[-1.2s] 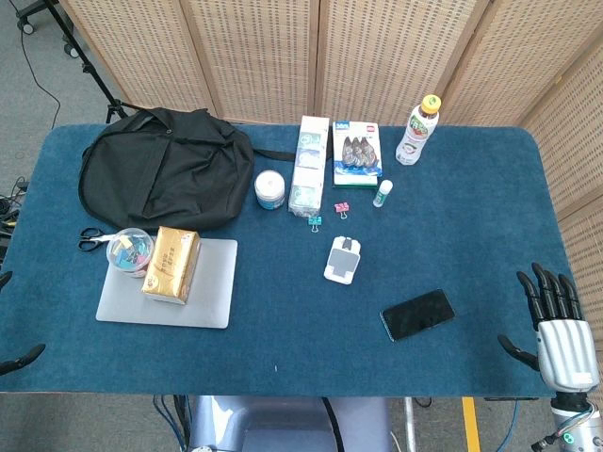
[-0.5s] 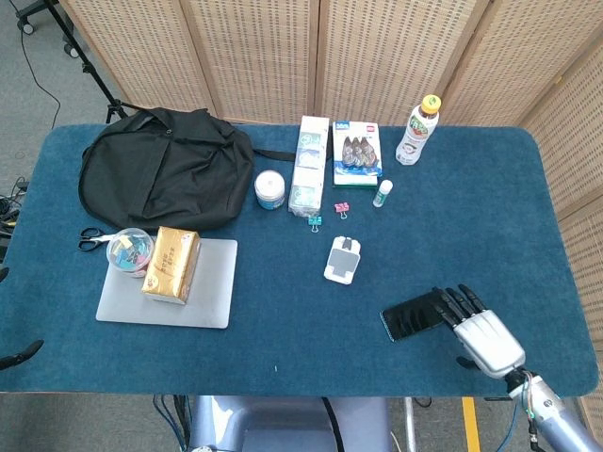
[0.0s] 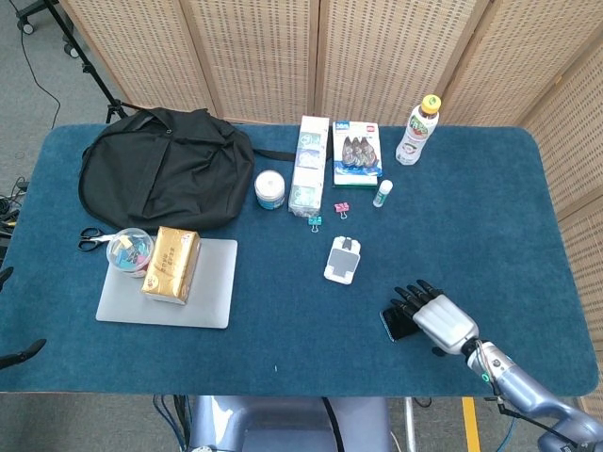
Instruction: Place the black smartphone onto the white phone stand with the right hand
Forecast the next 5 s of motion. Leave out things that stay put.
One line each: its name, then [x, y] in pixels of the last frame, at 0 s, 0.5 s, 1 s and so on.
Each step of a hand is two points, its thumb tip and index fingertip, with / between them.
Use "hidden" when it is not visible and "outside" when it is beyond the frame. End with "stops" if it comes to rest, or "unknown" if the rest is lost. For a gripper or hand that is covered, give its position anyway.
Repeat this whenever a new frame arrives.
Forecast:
black smartphone: [417, 315] [417, 315] [417, 315] [410, 312] [384, 276] [339, 255] [329, 247] [337, 249] [343, 253] [345, 256] [349, 256]
right robot hand: [433, 350]/[392, 301] [422, 346]/[384, 302] [417, 342]/[386, 302] [410, 334]/[381, 300] [383, 298]/[348, 281] [348, 269]/[317, 260] [343, 257]/[311, 251] [353, 257]/[320, 252] [359, 261]/[327, 256] [362, 264]/[330, 259] [365, 264]/[334, 260]

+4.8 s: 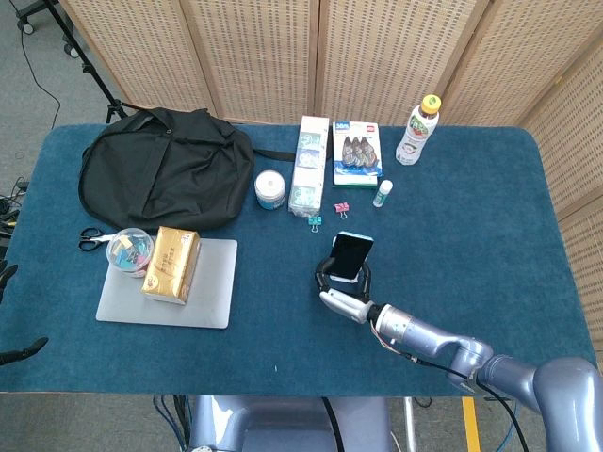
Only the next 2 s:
right robot hand: [365, 264]/[334, 260] [366, 264]/[334, 261] [367, 265]/[335, 262] [367, 266]/[316, 258] [367, 271]/[312, 266]

